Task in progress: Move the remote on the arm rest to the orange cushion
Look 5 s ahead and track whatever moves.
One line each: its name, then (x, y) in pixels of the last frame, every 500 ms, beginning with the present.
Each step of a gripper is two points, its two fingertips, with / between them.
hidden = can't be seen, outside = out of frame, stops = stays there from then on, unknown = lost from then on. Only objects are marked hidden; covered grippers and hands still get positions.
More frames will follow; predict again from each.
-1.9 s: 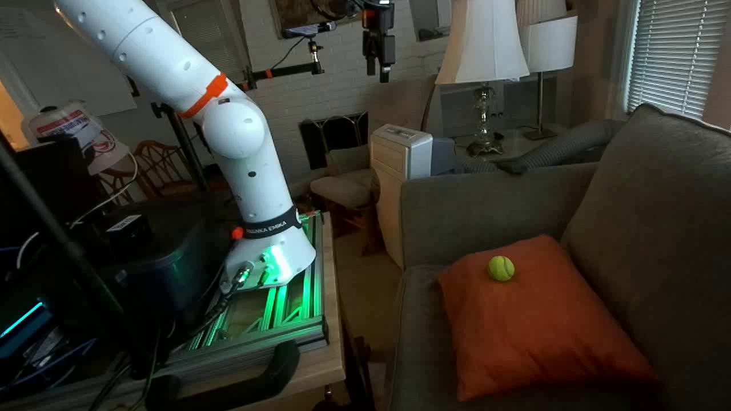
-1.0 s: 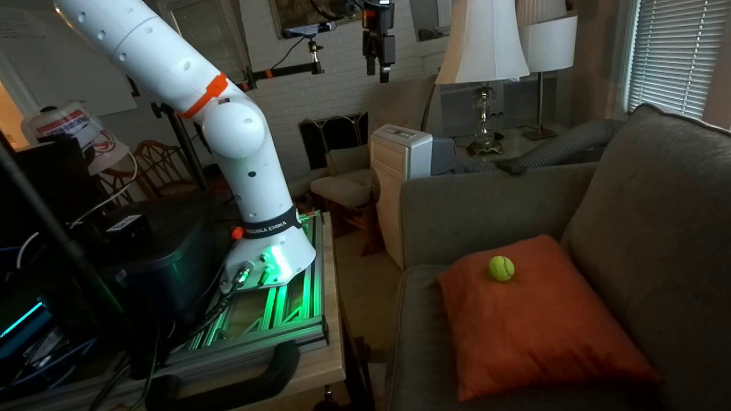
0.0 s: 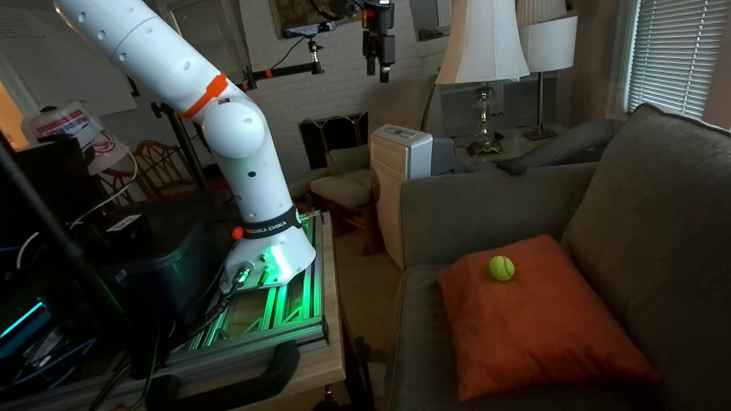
gripper: (385, 83)/(372, 76) (408, 79)/(391, 73) (478, 91)/(447, 86) (505, 77)/(471, 74) (509, 89)/(476, 88) (509, 78)/(476, 78) (512, 113)/(481, 113) (524, 132)/(496, 136) (526, 144)/(501, 150) (532, 151)/(507, 157) (529, 157)/(504, 162)

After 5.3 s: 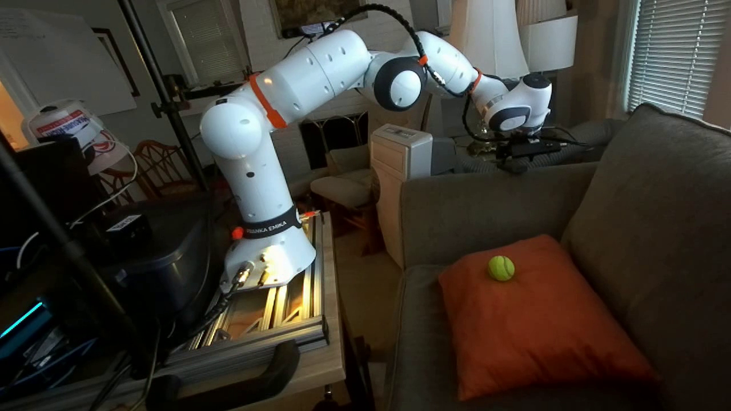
black remote control: (512, 167) (512, 167) (512, 167) (512, 167) (516, 164) (533, 146) (558, 122) (546, 112) (527, 108) (534, 116) (526, 126)
gripper: (529, 160)/(504, 164) (532, 163)/(506, 167) (529, 166)/(504, 168) (530, 169)/(505, 171) (526, 171)/(510, 172) (546, 149)/(529, 151) (581, 117)/(558, 119) (563, 114)/(538, 110) (539, 102)/(513, 96) (551, 107)/(524, 104) (522, 147)/(498, 136)

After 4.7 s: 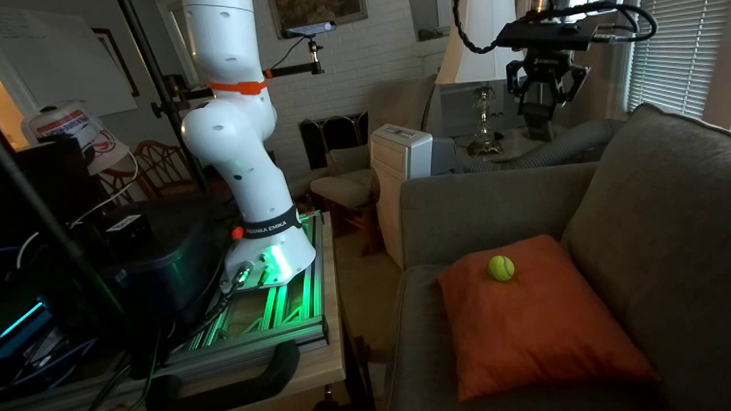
black remote control: (538, 120) (520, 129) (502, 138) (519, 163) (509, 171) (509, 180) (494, 220) hidden hidden hidden hidden
gripper: (550, 120)/(523, 116) (512, 155)/(489, 142) (508, 154)/(485, 141) (534, 178)/(506, 169) (536, 184)/(511, 181) (535, 203)/(511, 199) (521, 236)/(498, 230) (527, 271)/(503, 266) (565, 256)/(539, 253) (555, 289)/(529, 285) (558, 311)/(523, 303)

